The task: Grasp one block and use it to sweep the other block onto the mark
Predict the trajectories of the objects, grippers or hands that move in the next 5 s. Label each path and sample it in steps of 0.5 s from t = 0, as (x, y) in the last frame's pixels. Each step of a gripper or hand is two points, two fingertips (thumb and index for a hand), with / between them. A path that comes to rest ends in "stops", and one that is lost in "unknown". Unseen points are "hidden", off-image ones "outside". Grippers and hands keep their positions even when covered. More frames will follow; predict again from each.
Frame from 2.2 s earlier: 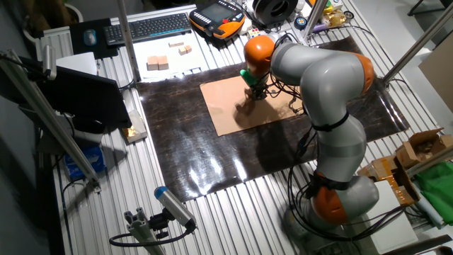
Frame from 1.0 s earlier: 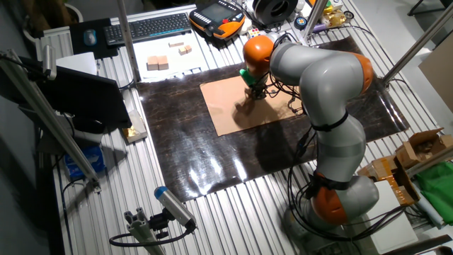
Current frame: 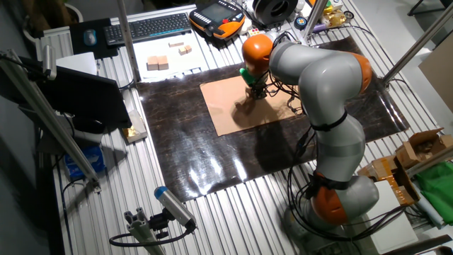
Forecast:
small wooden block: (257, 98) (258, 98) (259, 97) (260, 97) (262, 96) (263, 95) (264, 95) (266, 95) (267, 95) stops
gripper: (254, 93)/(256, 96) (254, 92)/(256, 95) (255, 92)/(257, 95) (257, 92)/(259, 95) (258, 91)/(260, 95) (259, 91)/(261, 94) (260, 91)/(262, 94) (262, 91)/(264, 94) (263, 90)/(265, 94) stops

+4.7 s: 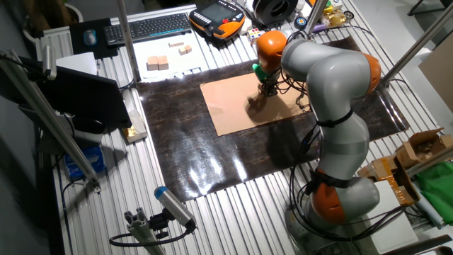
human hand: outside outside outside outside outside outside outside outside outside (167, 5)/(175, 4) (154, 10)/(162, 12)
gripper: (265, 90)/(266, 93) (266, 90)/(268, 93) (267, 90)/(268, 93) (267, 90)/(269, 93) (268, 90)/(269, 93) (267, 89)/(269, 93) (264, 86)/(269, 94) (260, 83)/(267, 93) (256, 84)/(261, 91) (259, 89)/(259, 90) (264, 89)/(264, 89)

